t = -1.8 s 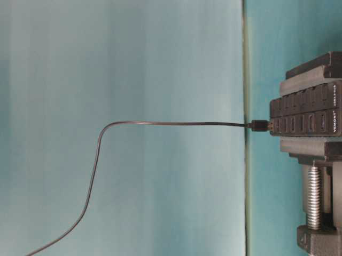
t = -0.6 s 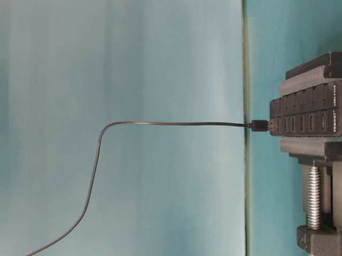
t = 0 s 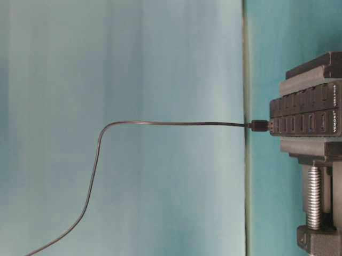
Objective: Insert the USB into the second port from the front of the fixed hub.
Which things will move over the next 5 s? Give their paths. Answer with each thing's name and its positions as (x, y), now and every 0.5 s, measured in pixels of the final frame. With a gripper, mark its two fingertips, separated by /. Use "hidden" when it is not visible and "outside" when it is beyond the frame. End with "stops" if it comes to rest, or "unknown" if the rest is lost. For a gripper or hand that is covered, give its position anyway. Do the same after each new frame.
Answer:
black USB plug: (261, 126) (261, 126) (261, 126) (261, 126) (261, 126) (261, 126) (261, 126) (261, 126) (261, 126) (259, 127) (245, 129)
robot's right gripper: outside (214, 32)/(214, 32) (226, 92)/(225, 92) (239, 111)/(238, 111) (243, 113)/(241, 113) (257, 120)/(230, 119) (259, 131)/(234, 127) (257, 131)/(236, 127) (257, 132)/(250, 131) (254, 132)/(251, 132) (240, 135)/(238, 135)

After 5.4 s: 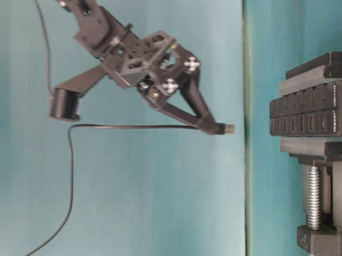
black USB plug: (219, 129) (210, 130) (201, 132) (215, 134) (238, 129) (267, 123) (287, 123) (292, 123) (292, 123) (292, 122) (293, 119)
robot's right gripper: (212, 131)/(210, 131) (202, 131)/(200, 131) (192, 133)/(191, 133) (202, 135)/(201, 135) (231, 131)/(229, 131) (256, 127)/(254, 126) (281, 126)/(279, 126) (284, 126)/(282, 126) (284, 126)/(281, 126) (288, 120)/(286, 120) (291, 114)/(288, 114)

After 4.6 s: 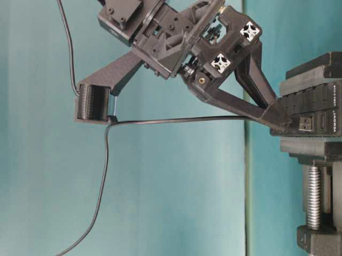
black USB plug: (292, 122) (293, 118) (295, 121) (297, 123) stops
robot's right gripper: (289, 119)/(286, 119) (291, 114)/(288, 114) (290, 120)/(287, 120) (297, 122)/(294, 122) (313, 114)/(310, 114) (315, 111)/(312, 111) (307, 129)/(297, 129) (321, 130)/(288, 127) (309, 120)/(278, 120) (268, 84)/(246, 90) (252, 81)/(234, 88)

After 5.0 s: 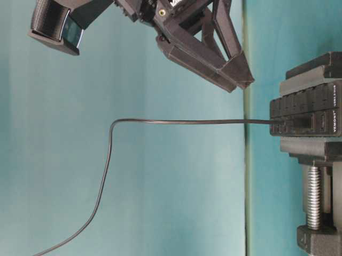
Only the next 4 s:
robot's right gripper: (252, 81)/(234, 88) (251, 81)/(234, 89) (252, 80)/(234, 88) (253, 81)/(235, 88) (256, 80)/(237, 88) (256, 80)/(238, 87) (257, 79)/(239, 87) (259, 79)/(240, 87) unknown

